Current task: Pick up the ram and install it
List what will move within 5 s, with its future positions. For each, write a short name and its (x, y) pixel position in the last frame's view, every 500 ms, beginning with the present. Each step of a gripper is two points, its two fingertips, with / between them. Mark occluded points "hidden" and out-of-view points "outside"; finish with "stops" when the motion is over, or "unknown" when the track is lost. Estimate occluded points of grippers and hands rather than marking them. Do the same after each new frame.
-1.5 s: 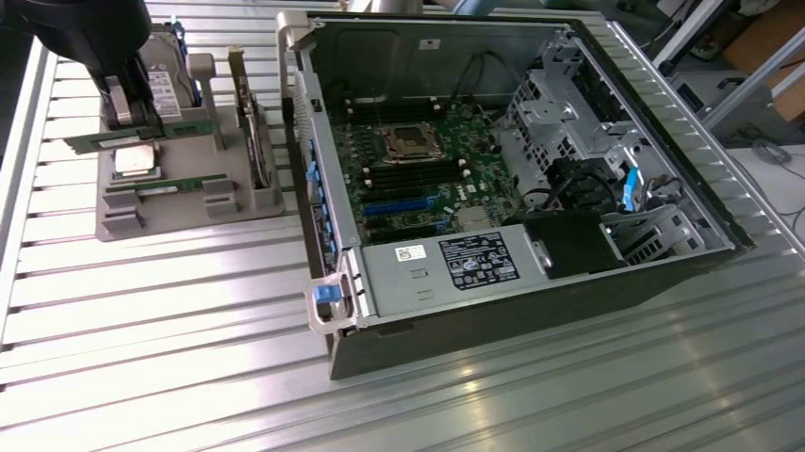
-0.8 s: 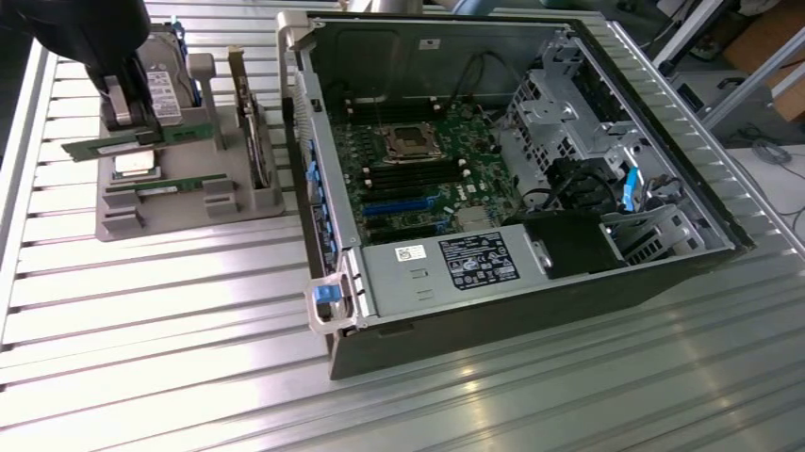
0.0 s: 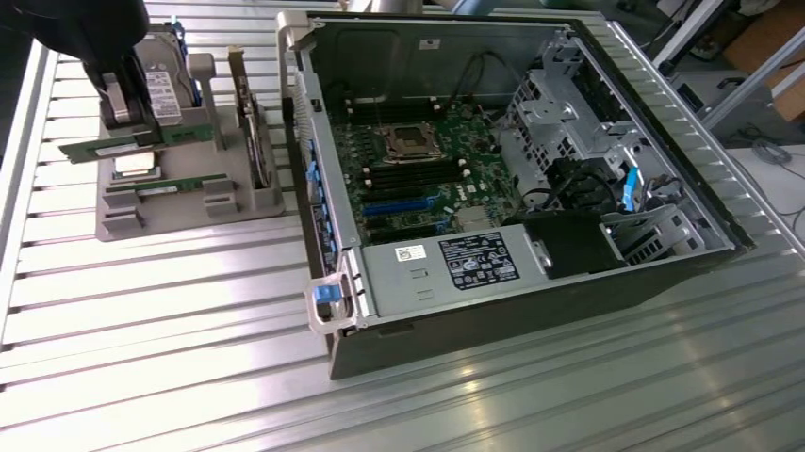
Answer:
green RAM stick: (137, 143) (135, 140) (133, 137) (132, 135) (132, 134) (131, 132) stops
gripper: (150, 135)/(150, 138) (149, 133)/(149, 135) (147, 128)/(147, 131) (146, 126)/(146, 129) (145, 125)/(146, 128) stops

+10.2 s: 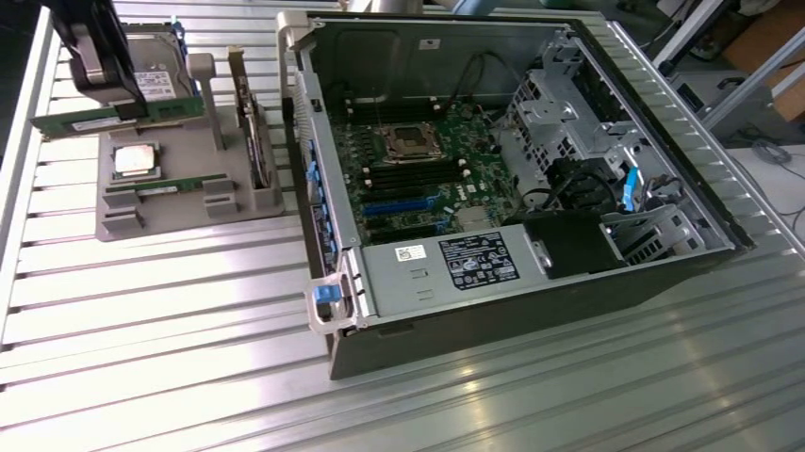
green RAM stick: (118, 118) (117, 116) (116, 114) (114, 112) (113, 110) (112, 108) (110, 106) (107, 102) (105, 97) stops
gripper: (134, 108)/(135, 111) (133, 105)/(133, 108) (132, 104)/(132, 107) (131, 102)/(132, 105) (130, 101)/(131, 104) (129, 99)/(130, 102) (128, 96)/(128, 99) (126, 93)/(127, 96) (123, 87)/(124, 90) (124, 86)/(125, 89) (130, 86)/(130, 89)

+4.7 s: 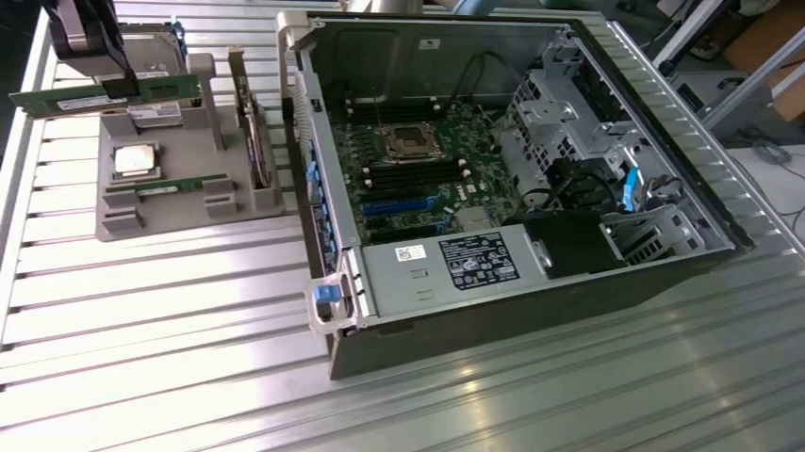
green RAM stick: (106, 95) (111, 95) (116, 95) (121, 95) (123, 95) (125, 95) (125, 94) (127, 94) (129, 93) (132, 93) (137, 93)
gripper: (126, 86)/(127, 89) (132, 86)/(133, 89) (137, 86)/(137, 89) (139, 86)/(139, 89) (141, 86)/(142, 89) (142, 85)/(142, 88) (142, 84)/(143, 86) (143, 83)/(144, 86) (146, 83)/(146, 86) (149, 83)/(149, 86) (153, 83)/(153, 86)

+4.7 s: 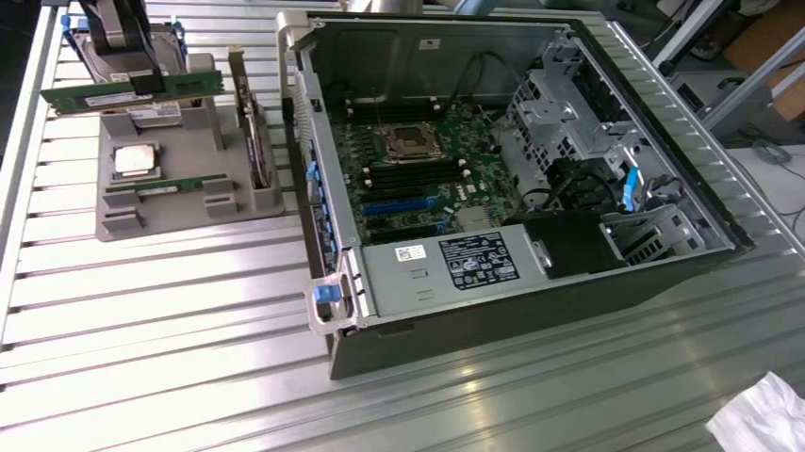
green RAM stick: (133, 93) (139, 93) (145, 93) (151, 93) (157, 92) (163, 92) (168, 92) (172, 91) (175, 91) (179, 91) (182, 90)
gripper: (150, 83)/(151, 86) (155, 83)/(156, 86) (161, 83)/(162, 85) (168, 82)/(168, 85) (173, 82)/(173, 85) (179, 82)/(179, 85) (184, 82)/(185, 85) (190, 82)/(190, 85) (193, 82)/(194, 85) stops

